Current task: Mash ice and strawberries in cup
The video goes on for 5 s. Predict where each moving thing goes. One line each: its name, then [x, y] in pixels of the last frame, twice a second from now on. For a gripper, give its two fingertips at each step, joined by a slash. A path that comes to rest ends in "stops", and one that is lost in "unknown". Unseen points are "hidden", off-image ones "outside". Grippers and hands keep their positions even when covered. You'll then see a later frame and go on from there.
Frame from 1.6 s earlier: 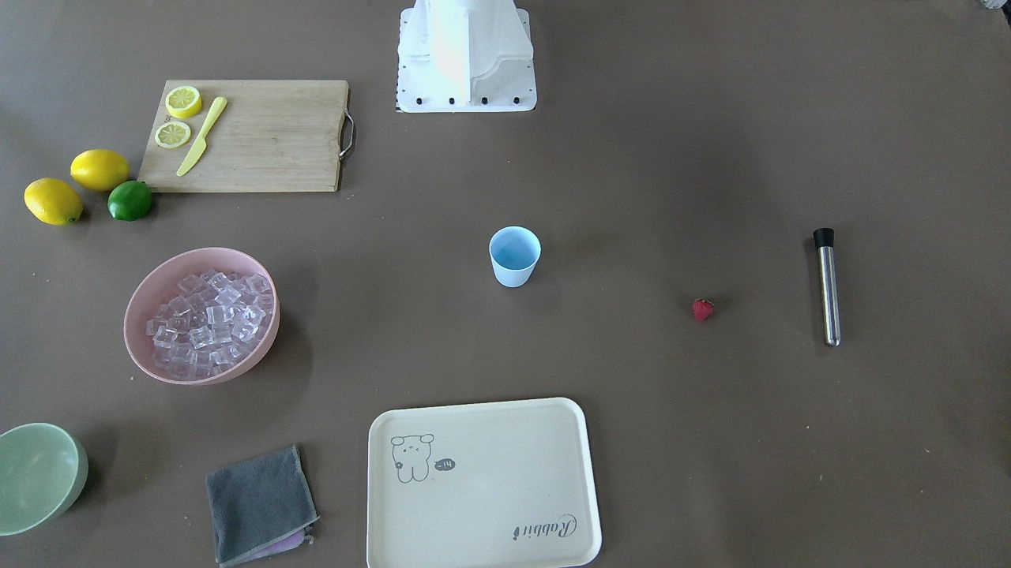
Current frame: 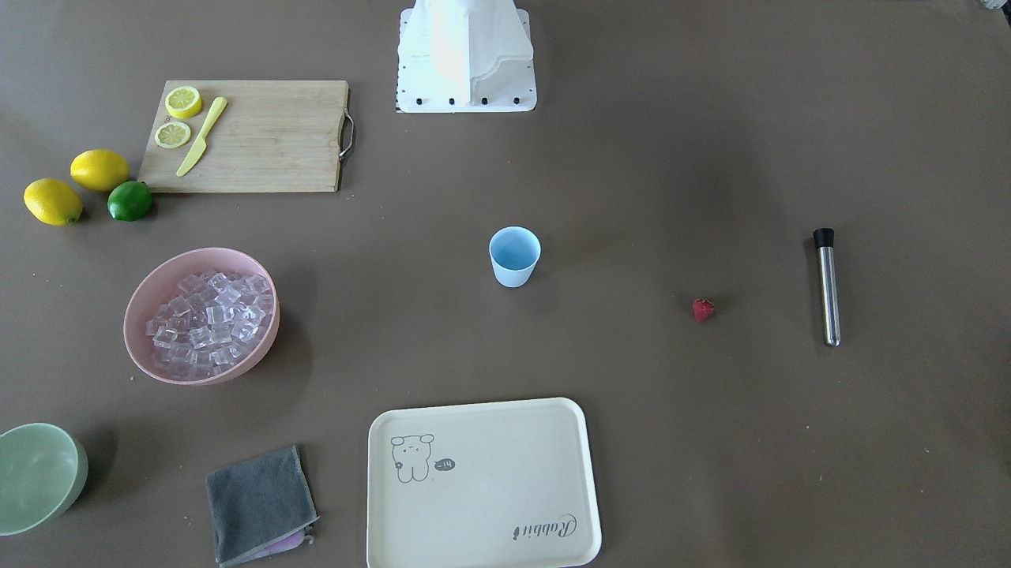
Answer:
clear ice cube: [227, 297] [227, 297] [227, 297] [227, 297] [227, 297] [227, 297] [227, 297] [227, 297] [226, 297] [224, 297] [264, 285]
robot's right gripper: outside [167, 290]/[95, 304] [229, 279]/[164, 292] [241, 286]/[179, 297] [243, 298]/[183, 308] [247, 298]/[190, 308] [254, 298]/[202, 307] [251, 302]/[202, 311] [244, 306]/[211, 312] [244, 304]/[214, 309] [241, 296]/[210, 301]

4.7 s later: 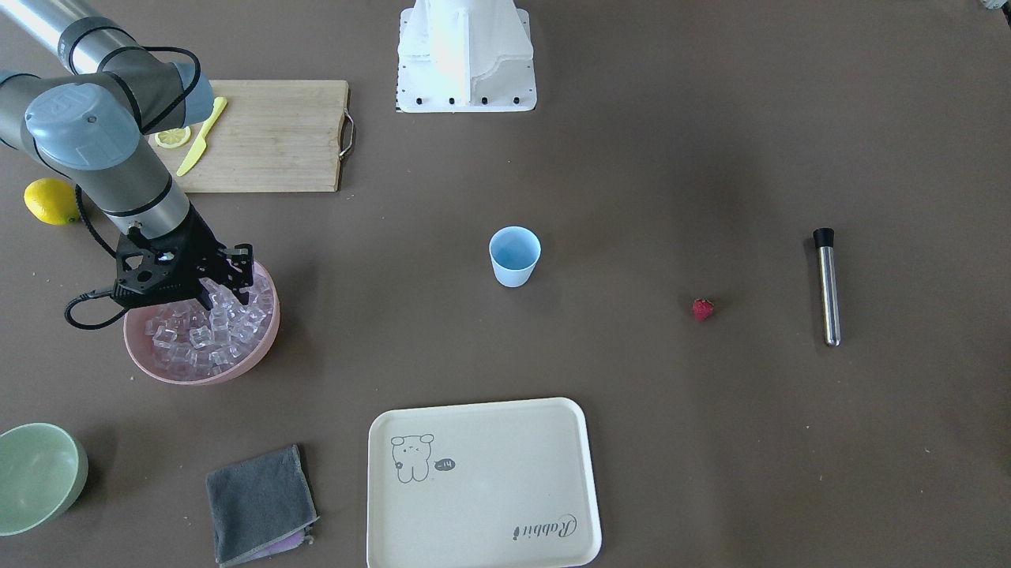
clear ice cube: [223, 297] [291, 278] [360, 258] [417, 246] [459, 242] [501, 238] [517, 238] [514, 240] hidden hidden hidden
robot's right gripper: [245, 301]/[214, 306] [240, 292]/[208, 298] [328, 270]/[293, 275] [478, 258]/[444, 259] [539, 248]/[508, 249] [539, 247]/[509, 248] [528, 247]/[500, 248] [525, 249]/[497, 250] [533, 245]/[495, 247] [519, 270]/[453, 273] [345, 303]/[266, 319]

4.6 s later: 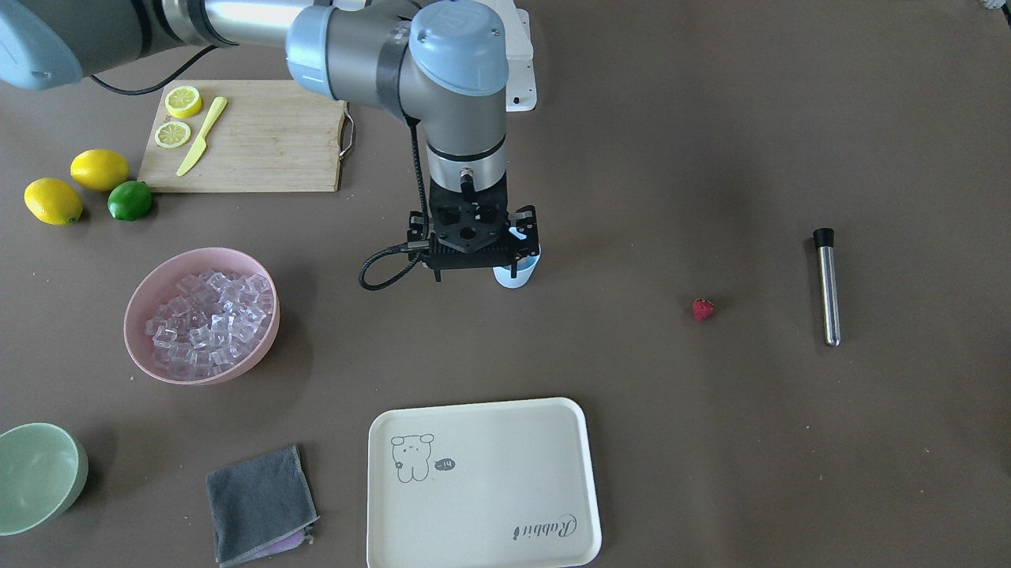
clear ice cube: [218, 317] [218, 317] [218, 317] [218, 317] [218, 317] [218, 317] [218, 317] [220, 320] [223, 323] [224, 325] [249, 317]
robot's left gripper: outside outside outside outside/[1007, 277] outside/[984, 281] outside/[979, 282] outside/[975, 285] stops
robot's right gripper: [507, 275]/[439, 279] [325, 302]/[247, 320] [272, 298]/[201, 316] [245, 316]/[174, 325] [238, 321]/[173, 330] [229, 316]/[167, 328] [249, 311]/[188, 321] [248, 315]/[203, 321] [243, 320]/[220, 324] [238, 322]/[222, 325] [242, 315]/[225, 318]

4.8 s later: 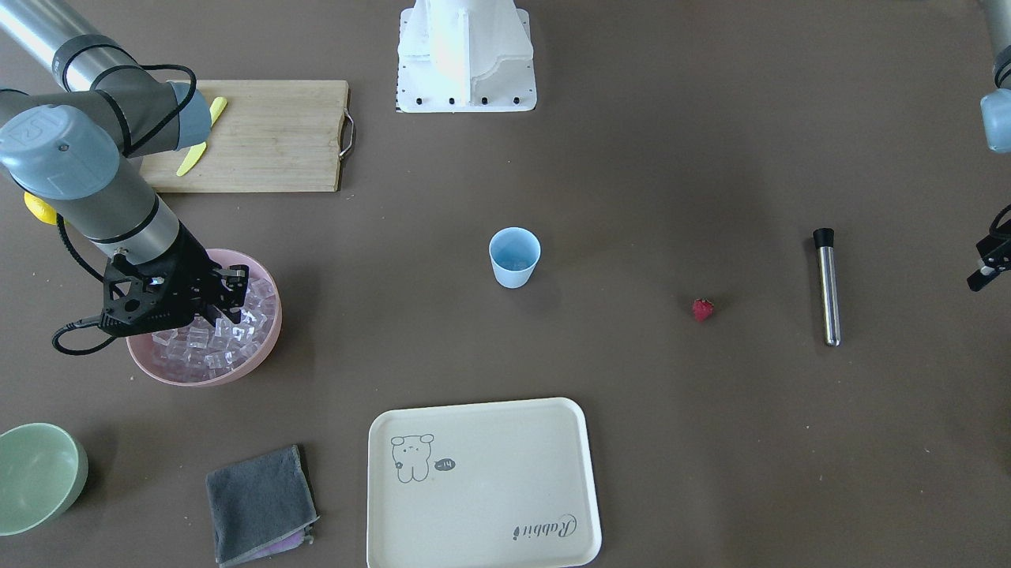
clear ice cube: [224, 325] [301, 300] [379, 276] [459, 254] [515, 240] [516, 247] [517, 253] stops
robot's left gripper: outside/[970, 288] outside/[969, 285] outside/[966, 287] [995, 316]/[930, 291] [976, 316]/[912, 291] [967, 316]/[903, 290] [962, 315]/[899, 289] [944, 323]/[880, 296] [803, 342]/[741, 322] [726, 327]/[671, 309] [731, 330]/[677, 312]
robot's right gripper: [238, 319]/[222, 322] [277, 302]/[260, 305] [406, 268]/[390, 270] [516, 239]/[501, 240] [520, 236]/[505, 237] [519, 239]/[505, 239] [522, 240]/[504, 241] [522, 233]/[465, 234] [306, 267]/[240, 275] [3, 260]/outside outside

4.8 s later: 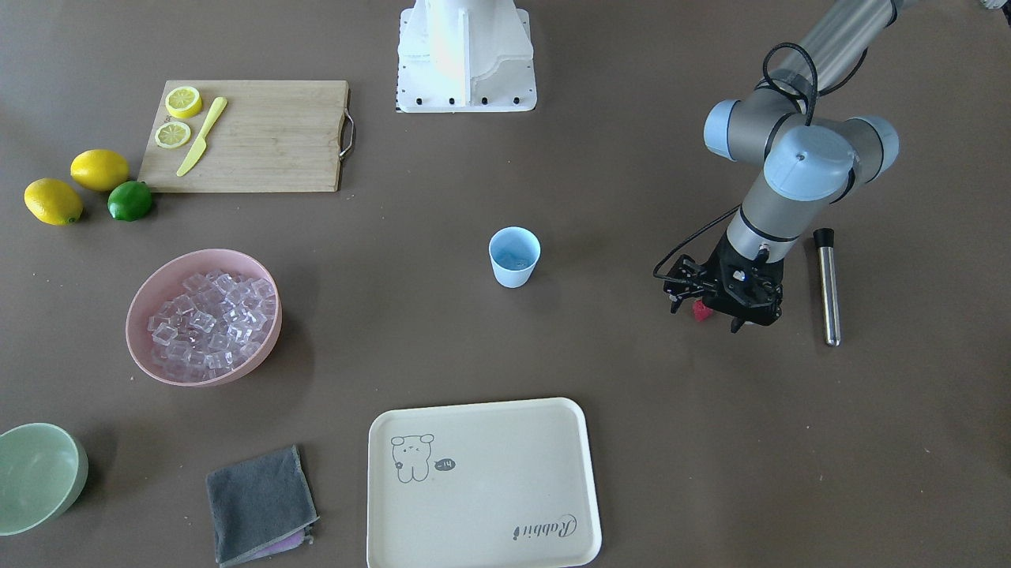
red strawberry: [703, 309] [703, 309] [703, 309] [706, 308] [710, 306] [633, 281] [557, 257] [513, 245] [510, 249] [506, 253] [504, 256]
robot's left gripper: [728, 327]/[673, 309] [733, 330]/[679, 313] [736, 326]/[686, 311] [726, 321]/[698, 313] [717, 315]/[700, 310] [663, 301]/[645, 296] [553, 258]/[535, 252] [516, 250]/[499, 244] [519, 249]/[502, 244] [536, 247]/[485, 231] [657, 297]/[597, 284]

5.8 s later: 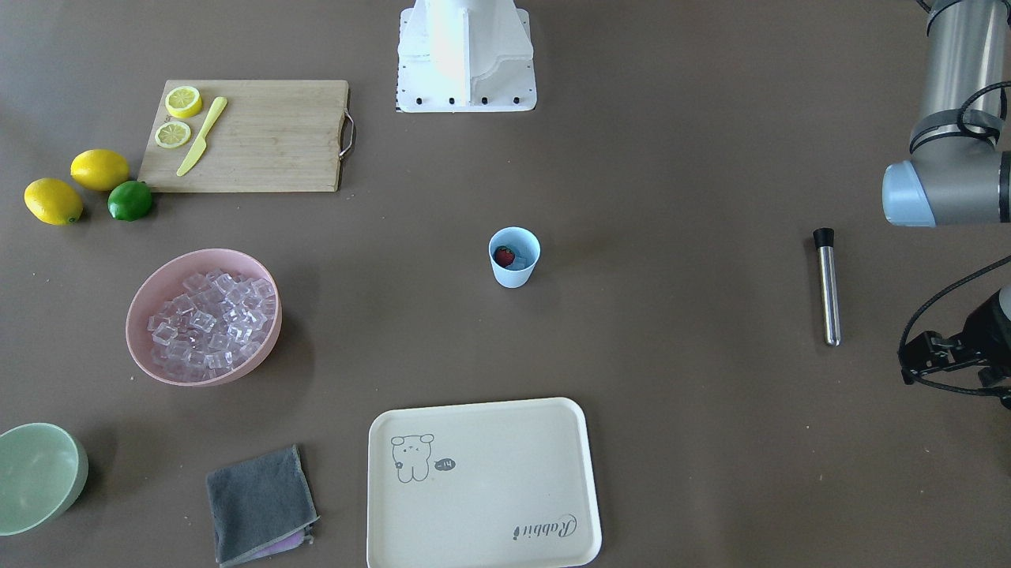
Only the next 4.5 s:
steel muddler with black tip: [828, 287] [828, 287] [828, 287] [826, 287] [824, 286] [816, 285] [806, 285] [835, 318] [722, 292] [590, 258]
robot's left gripper: [974, 381]/[903, 378] [909, 366]/[847, 360] [875, 344]/[819, 338] [869, 328]/[819, 323] [841, 324]/[802, 320] [819, 319]/[797, 316] [813, 320]/[798, 317] [853, 354]/[835, 351] [786, 350]/[765, 348] [612, 282]/[591, 278]

